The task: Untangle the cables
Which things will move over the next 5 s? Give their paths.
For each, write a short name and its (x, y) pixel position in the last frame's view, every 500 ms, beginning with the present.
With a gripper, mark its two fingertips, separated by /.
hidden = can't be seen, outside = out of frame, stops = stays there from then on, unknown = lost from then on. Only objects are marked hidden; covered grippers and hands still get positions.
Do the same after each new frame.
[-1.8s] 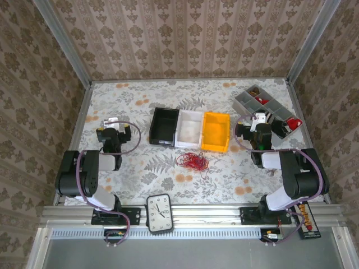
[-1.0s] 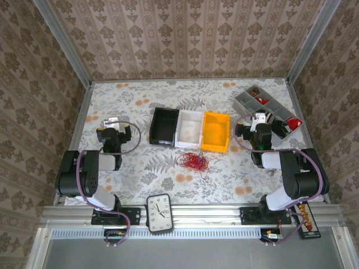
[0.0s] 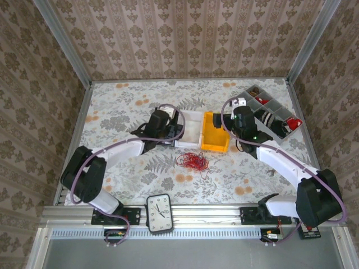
black plastic bin: (164, 127) (164, 127) (166, 125) (168, 122) stops
white plastic bin: (190, 129) (190, 129) (191, 127) (193, 124) stops
yellow plastic bin: (216, 132) (216, 132) (217, 129) (219, 126) stops
tangled bundle of cables: (194, 162) (194, 162) (194, 162) (194, 162) (194, 162) (194, 162) (194, 162) (194, 161) (192, 158) (189, 154) (190, 157)
red cable: (190, 160) (190, 160) (190, 160) (190, 160) (190, 160) (190, 160) (190, 160) (190, 160) (187, 155) (184, 148) (185, 151)
thin red cable: (194, 161) (194, 161) (194, 161) (194, 161) (194, 161) (194, 161) (194, 161) (194, 161) (192, 158) stops
robot's left gripper: (163, 123)/(180, 127) (173, 123)/(183, 124) (178, 121)/(182, 121) (178, 117)/(185, 117) (170, 123)/(183, 126) (170, 152)/(179, 157) (178, 159)/(183, 162) (180, 159)/(180, 159) (169, 139)/(169, 139) (165, 133)/(165, 133) (176, 147)/(176, 147)
robot's right gripper: (217, 114)/(238, 113) (219, 120)/(240, 120) (219, 123)/(239, 123) (214, 126)/(234, 125) (200, 143)/(217, 137) (197, 157)/(213, 150) (196, 158)/(213, 152) (197, 159)/(213, 152) (198, 156)/(216, 150) (203, 154)/(221, 149) (202, 147)/(219, 142)

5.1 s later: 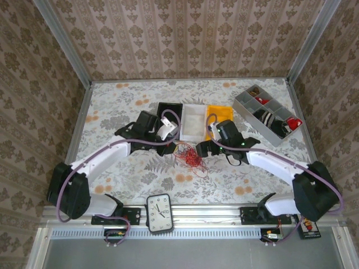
black plastic bin: (169, 121) (169, 121) (169, 121) (169, 121) (169, 121) (171, 121) (174, 121) (177, 122) stops
white plastic bin: (194, 123) (194, 123) (194, 123) (194, 122) (194, 122) (196, 121) (199, 120) (201, 120) stops
yellow plastic bin: (219, 124) (219, 124) (219, 124) (220, 124) (220, 123) (222, 121) (224, 120) (227, 118) stops
tangled bundle of cables: (191, 157) (190, 160) (189, 159) (187, 157) (185, 156) (188, 154) (195, 153) (201, 151) (202, 152) stops
red cable: (185, 152) (182, 155) (177, 152) (174, 150) (174, 150) (171, 146) (165, 139) (153, 125) (149, 111) (178, 114) (179, 117)
thin red cable: (191, 158) (190, 161) (189, 160) (187, 158) (185, 157) (187, 156) (193, 154) (197, 154) (199, 154) stops
robot's left gripper: (176, 148)/(176, 148) (173, 152)/(173, 152) (165, 145)/(165, 146) (141, 128)/(141, 128) (160, 141)/(160, 141) (162, 152)/(162, 152) (151, 141)/(151, 141) (135, 127)/(135, 127) (131, 113)/(131, 113) (162, 112)/(162, 112) (160, 115)/(160, 115)
robot's right gripper: (199, 148)/(216, 143) (189, 152)/(204, 147) (190, 157)/(206, 151) (201, 151)/(218, 149) (206, 152)/(223, 150) (181, 149)/(197, 144) (192, 151)/(200, 149) (206, 152)/(209, 152) (207, 153)/(211, 153) (212, 142)/(225, 143) (217, 134)/(230, 134)

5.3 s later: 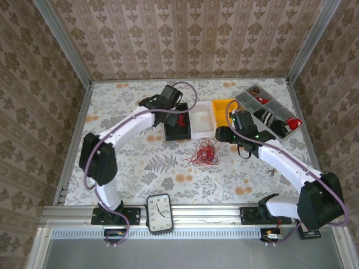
tangled bundle of cables: (205, 154) (205, 154) (205, 154) (205, 154) (205, 154) (205, 154) (205, 154) (205, 154) (204, 153) (201, 150) (198, 150)
thin red cable: (201, 156) (201, 156) (201, 156) (201, 156) (201, 156) (201, 156) (201, 156) (201, 156) (200, 153) (197, 148) (195, 146)
robot's left gripper: (168, 115)/(168, 115) (179, 121)/(179, 121) (175, 125)/(175, 125) (175, 125)/(176, 126) (169, 105)/(180, 110) (185, 145)/(192, 155) (184, 152)/(189, 160) (182, 156)/(187, 164) (187, 157)/(187, 158) (183, 141)/(184, 141) (180, 138)/(180, 138)
robot's right gripper: (219, 132)/(232, 133) (221, 134)/(234, 135) (221, 134)/(235, 135) (222, 136)/(235, 137) (221, 138)/(234, 139) (211, 147)/(224, 146) (210, 149)/(223, 148) (210, 149)/(223, 148) (211, 149)/(223, 148) (212, 151)/(224, 151) (214, 151)/(226, 151)

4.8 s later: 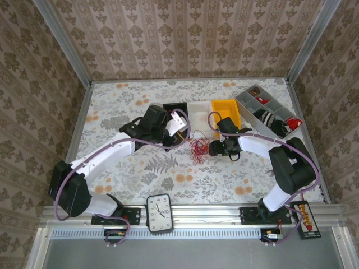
tangled bundle of cables: (199, 149) (195, 152) (191, 156) (202, 156) (211, 156) (216, 155) (219, 154) (217, 153) (216, 153) stops
thin red cable: (196, 145) (193, 148) (190, 151) (192, 147) (194, 144) (195, 142) (192, 135) (182, 126) (163, 107) (137, 82) (102, 84)
robot's left gripper: (182, 140)/(182, 140) (181, 138)/(182, 138) (185, 143)/(186, 143) (180, 140)/(180, 140) (169, 131)/(169, 131) (160, 123)/(160, 123) (154, 108)/(154, 108) (138, 84)/(138, 84) (116, 65)/(116, 65) (100, 56)/(100, 56) (69, 46)/(69, 46)
robot's right gripper: (213, 152)/(225, 151) (215, 151)/(227, 151) (195, 145)/(206, 142) (194, 156)/(199, 154) (219, 153)/(220, 153) (221, 151)/(227, 152) (222, 151)/(233, 153) (223, 152)/(236, 154) (225, 152)/(237, 154) (226, 153)/(239, 155) (227, 154)/(240, 156)

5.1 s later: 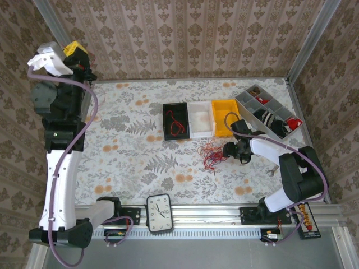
thin red cable: (94, 89) (135, 80) (153, 90) (165, 92) (175, 104) (177, 111) (178, 113) stops
robot's left gripper: (76, 43)/(76, 43) (92, 39)/(92, 39) (138, 45)/(138, 45) (140, 46)/(141, 46) (160, 73)/(160, 73) (167, 102)/(167, 102) (176, 114)/(176, 114) (179, 109)/(180, 109) (173, 103)/(183, 100) (158, 92)/(168, 90) (162, 102)/(171, 102)

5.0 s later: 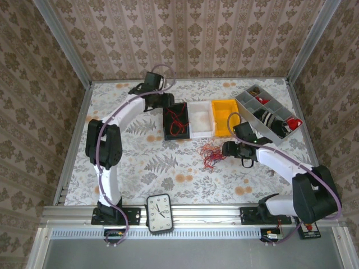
robot's left gripper: (162, 102)/(171, 101) (140, 115)/(149, 111) (133, 121)/(142, 115) (135, 122)/(143, 117) (138, 123)/(146, 117) (139, 120)/(147, 115) (139, 120)/(147, 114) (140, 120)/(148, 114) (146, 119)/(154, 115) (165, 125)/(173, 125) (166, 121)/(174, 121)
robot's right gripper: (226, 150)/(238, 151) (218, 135)/(232, 135) (177, 119)/(187, 116) (171, 115)/(181, 112) (169, 113)/(177, 110) (174, 115)/(175, 114) (171, 99)/(171, 99) (166, 110)/(167, 110) (164, 105)/(164, 105) (167, 106)/(167, 106) (169, 106)/(169, 106)

